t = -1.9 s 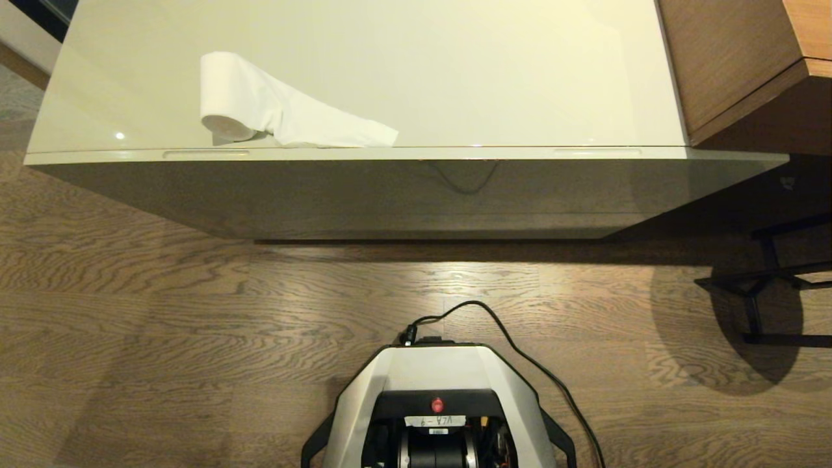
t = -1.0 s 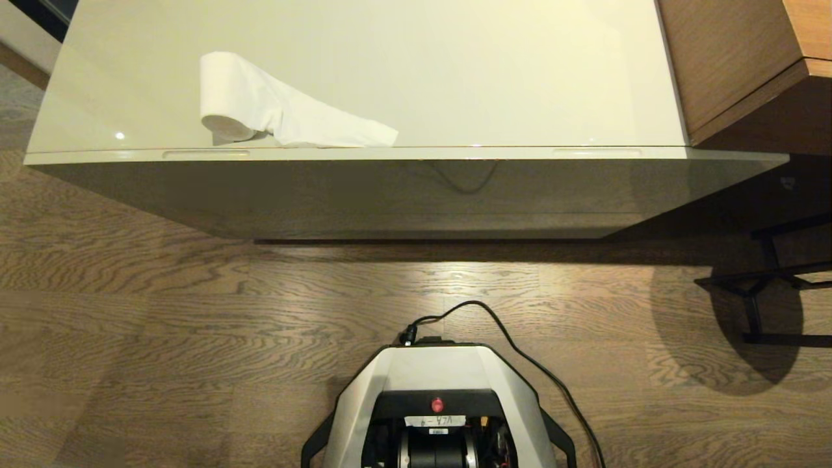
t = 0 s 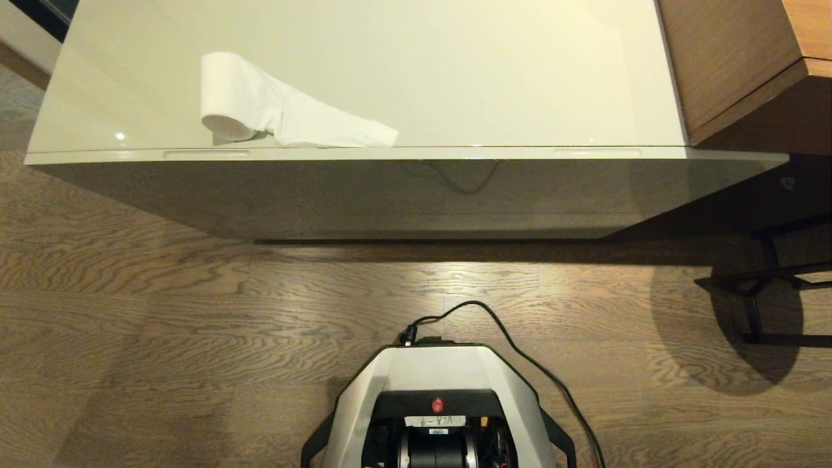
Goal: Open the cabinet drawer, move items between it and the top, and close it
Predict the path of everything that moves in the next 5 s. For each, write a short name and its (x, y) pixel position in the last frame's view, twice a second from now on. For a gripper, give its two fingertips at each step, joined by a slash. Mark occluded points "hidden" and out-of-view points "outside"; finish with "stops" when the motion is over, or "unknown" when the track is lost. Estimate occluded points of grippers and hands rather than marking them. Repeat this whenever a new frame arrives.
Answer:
left gripper: outside (17, 222)/(14, 227) (80, 203)/(77, 208) (147, 181)/(143, 187) (177, 170)/(173, 175) (175, 166)/(171, 171) (182, 168)/(178, 174) (190, 157)/(186, 163) (196, 158)/(192, 163) (203, 163)/(199, 168) (208, 166)/(204, 172)
right gripper: outside outside outside (630, 179)/(632, 185) (634, 173)/(636, 178) (642, 161)/(643, 166) (631, 155)/(633, 160) (615, 153)/(617, 158) (610, 153)/(611, 158) stops

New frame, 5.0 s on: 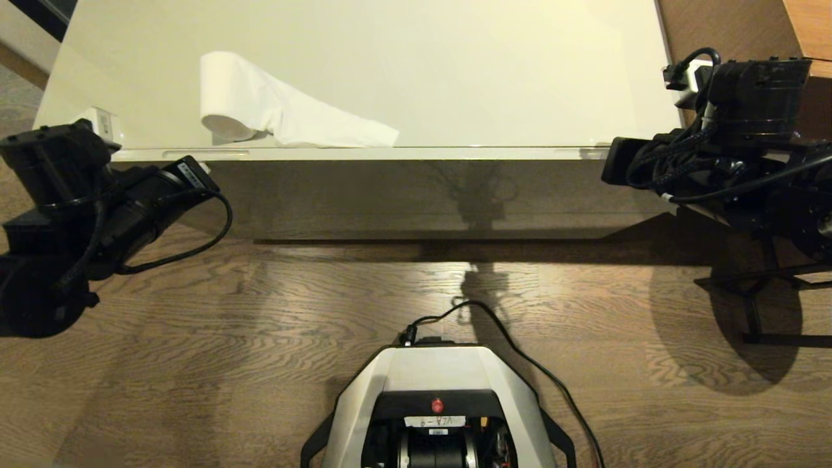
glossy cabinet drawer: (413, 192) (413, 193) (413, 195) (415, 196) (414, 199) (413, 206) (413, 222) (410, 246) (410, 263) stops
left gripper: (208, 166)/(204, 172) (206, 153)/(202, 159) (207, 155)/(203, 160) (225, 155)/(221, 160) (223, 163)/(220, 168) (220, 184)/(216, 189) (181, 226)/(177, 232) (89, 287)/(85, 294) outside outside outside
right gripper: (605, 156)/(606, 161) (603, 156)/(604, 161) (602, 157)/(603, 162) (598, 157)/(600, 162) (597, 165)/(598, 171) (606, 190)/(607, 195) (615, 211)/(616, 216) outside outside outside outside

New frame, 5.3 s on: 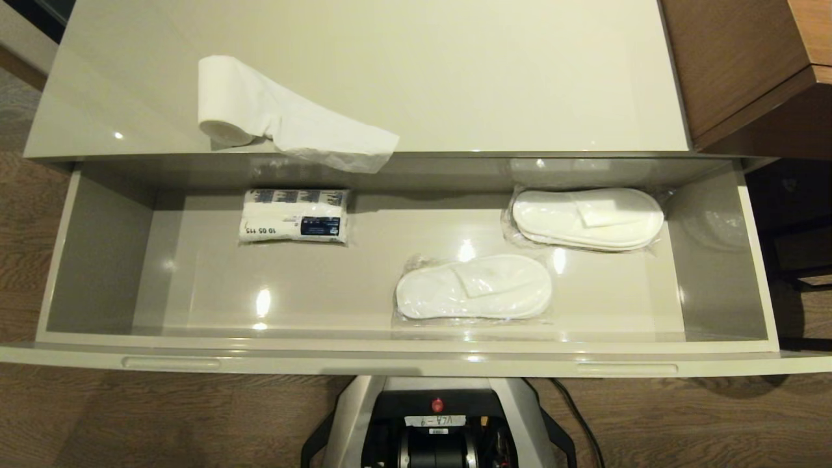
glossy cabinet drawer: (410, 268) (410, 268) (410, 268) (410, 268) (410, 271) (410, 275) (410, 308) (410, 342) stops
white toilet paper roll: (270, 114) (270, 114) (270, 114) (270, 115) (271, 118) (272, 122) (268, 152) (265, 182) (265, 183) (265, 183) (272, 179)

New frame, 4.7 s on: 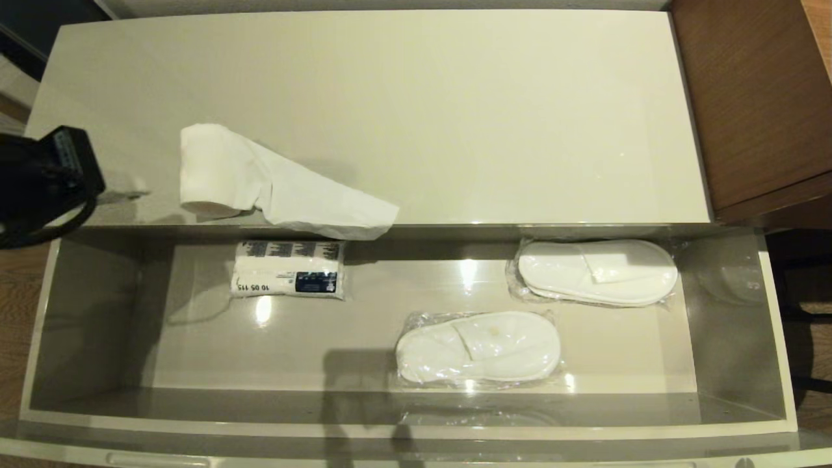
white toilet paper roll: (265, 183) (278, 174) (285, 170) (284, 171) (283, 171) (266, 169) (149, 304) (103, 430) (137, 462) (177, 432) (201, 398)
left gripper: (138, 195)/(110, 199) (192, 152)/(155, 175) (234, 113)/(185, 147) (245, 130)/(200, 159) (256, 147)/(215, 171) (245, 156)/(208, 178) (156, 295)/(126, 318) outside (166, 461)/(137, 467) (202, 410)/(164, 436) (231, 357)/(194, 397)

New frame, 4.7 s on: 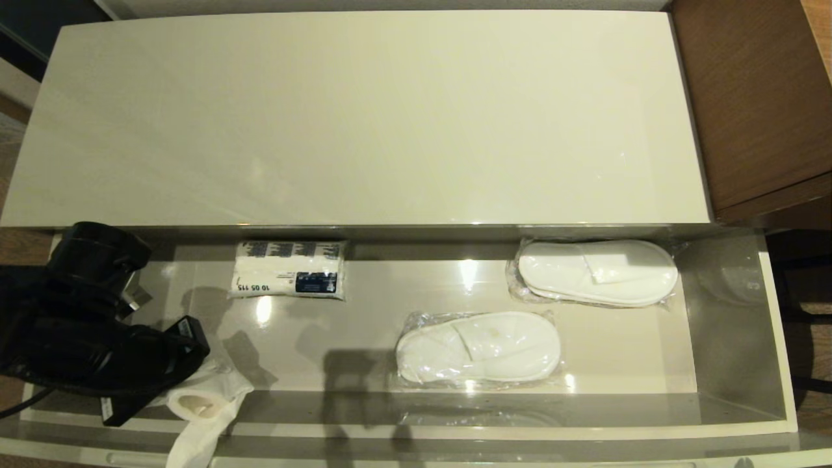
white toilet paper roll: (204, 411) (198, 387) (194, 375) (195, 383) (198, 389) (202, 388) (238, 378) (235, 376) (242, 371) stops
left gripper: (229, 371)/(185, 411) (232, 345)/(202, 385) (233, 329)/(214, 372) (235, 336)/(219, 383) (239, 344)/(223, 391) (239, 344)/(225, 392) (237, 334)/(222, 401) (221, 311)/(207, 395) (170, 264)/(153, 354) (110, 247)/(86, 348) outside

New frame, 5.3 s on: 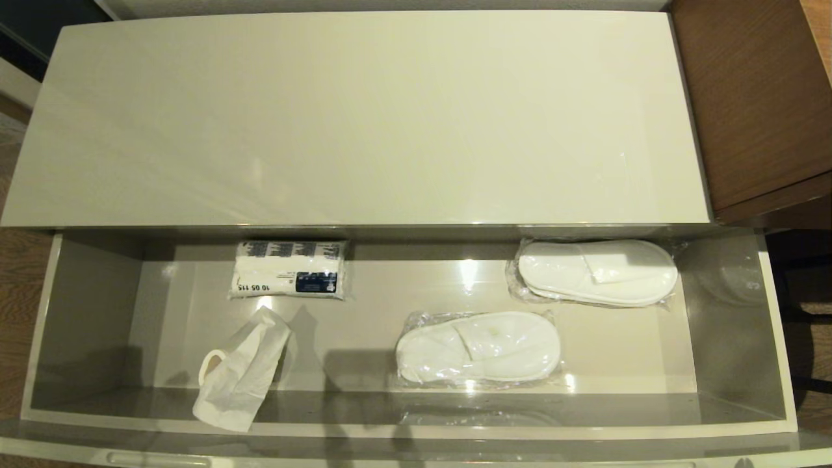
glossy cabinet drawer: (410, 343) (410, 343) (410, 343) (410, 343) (410, 343) (410, 343) (410, 343) (410, 343) (410, 343) (410, 330) (410, 277)
white toilet paper roll: (242, 371) (242, 371) (242, 371) (242, 371) (242, 371) (242, 371) (242, 371) (242, 371) (242, 371) (243, 352) (250, 306)

